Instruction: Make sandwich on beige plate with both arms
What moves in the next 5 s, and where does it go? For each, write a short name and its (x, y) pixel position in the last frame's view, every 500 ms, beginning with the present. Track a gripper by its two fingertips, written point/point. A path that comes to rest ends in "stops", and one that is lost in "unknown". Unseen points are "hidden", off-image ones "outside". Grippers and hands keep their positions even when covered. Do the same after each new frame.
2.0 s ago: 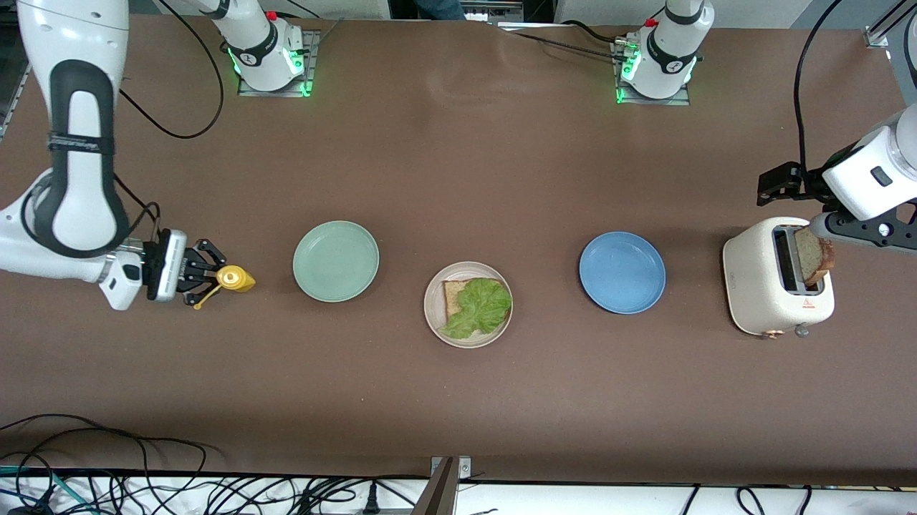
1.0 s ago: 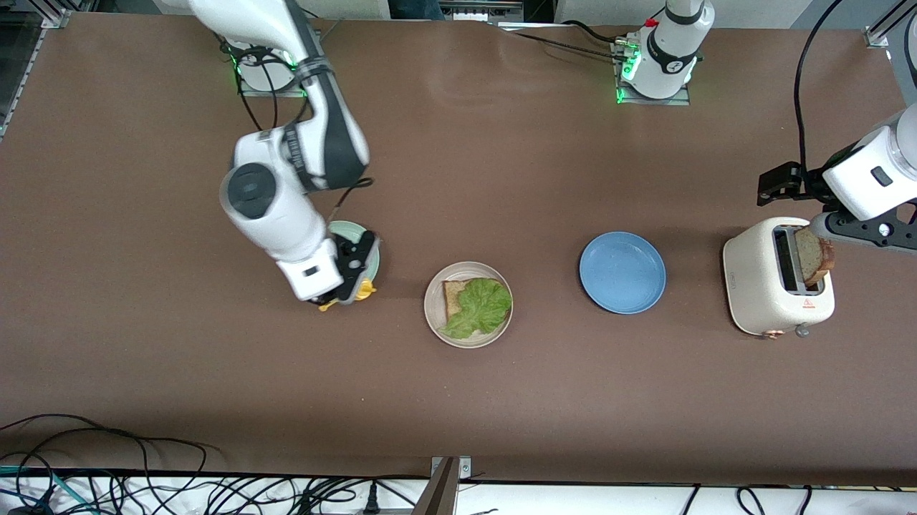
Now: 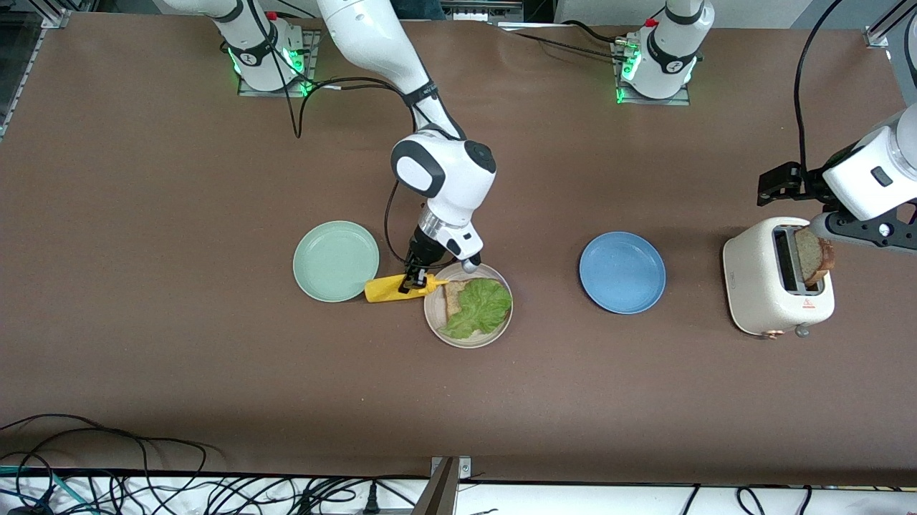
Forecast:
yellow mustard bottle: (397, 288) (401, 286) (396, 290) (361, 299) (283, 302) (227, 281) (201, 248) (202, 233) (212, 231) (215, 230) (219, 232)
robot's right gripper: (402, 291)/(402, 288) (409, 288)/(408, 286) (407, 292)/(407, 290) (366, 303)/(366, 300) (275, 302)/(277, 298) (226, 282)/(228, 279) (202, 245)/(203, 242) (209, 233)/(209, 230) (218, 231)/(218, 227) stops

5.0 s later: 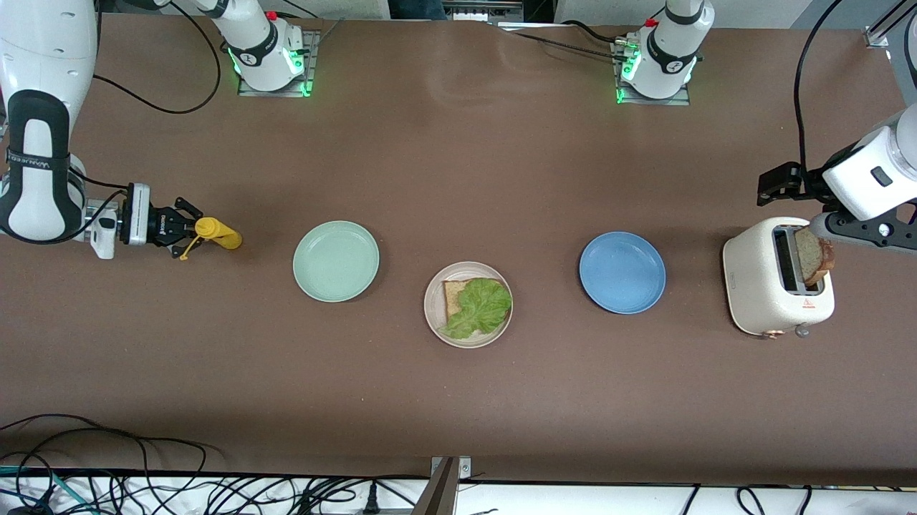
robot's left gripper: (761, 199)/(821, 211) (761, 199)/(821, 211) (761, 199)/(821, 211) (761, 199)/(821, 211) (761, 199)/(821, 211) (761, 199)/(821, 211) (789, 214)/(846, 222) (808, 237)/(861, 246) (811, 246)/(857, 252) (801, 247)/(827, 251) (825, 246)/(831, 247)
robot's right gripper: (223, 234)/(224, 229) (216, 244)/(217, 217) (191, 246)/(195, 215) (135, 274)/(143, 236) (83, 282)/(100, 240) (48, 266)/(83, 234) (73, 247)/(116, 232) (97, 233)/(152, 226) (96, 237)/(149, 233) stops

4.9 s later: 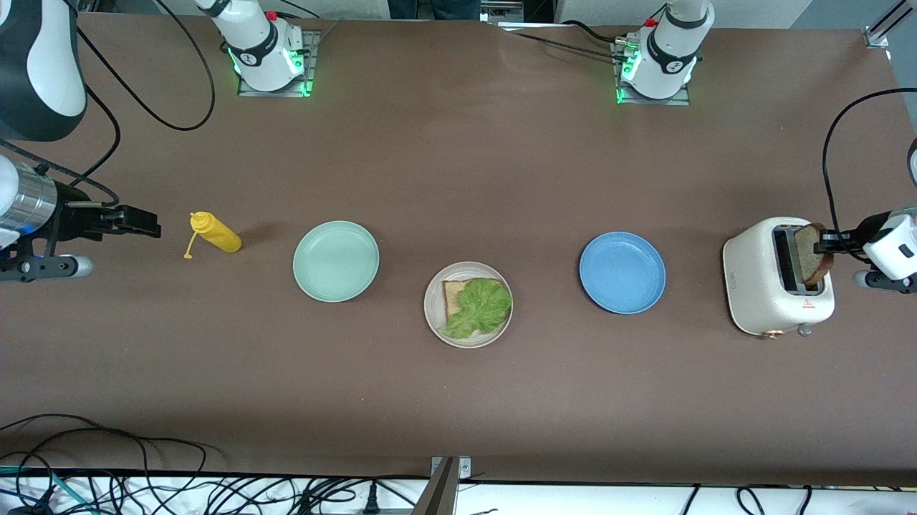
brown-crusted bread slice: (812, 255) (818, 245) (799, 239) (701, 241) (583, 257) (514, 280) (498, 304) (475, 296) (460, 288) (466, 293) (468, 296)
robot's left gripper: (817, 248)/(823, 249) (852, 227)/(857, 227) (815, 220)/(820, 222) (717, 221)/(720, 223) (598, 246)/(601, 248) (522, 269)/(524, 270) (521, 302)/(521, 302) (497, 294)/(498, 295) (486, 286)/(486, 287) (489, 284)/(492, 292) (500, 276)/(513, 291)
robot's right gripper: (102, 235)/(155, 233) (90, 235)/(144, 238) (63, 230)/(121, 234) (45, 222)/(102, 228) stops

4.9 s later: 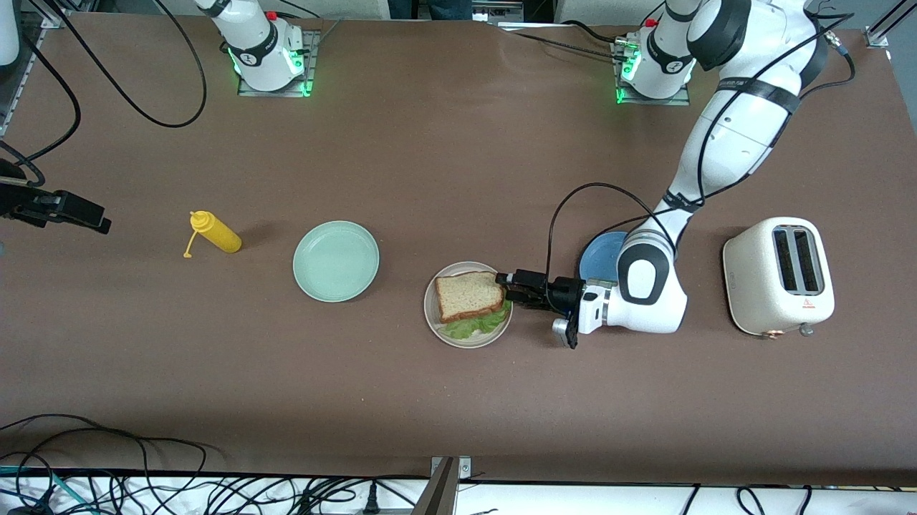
robot's left gripper: (496, 277)/(506, 293) (516, 265)/(538, 281) (581, 242)/(619, 259) (651, 219)/(701, 234) (721, 187)/(781, 196) (738, 167)/(797, 172) stops

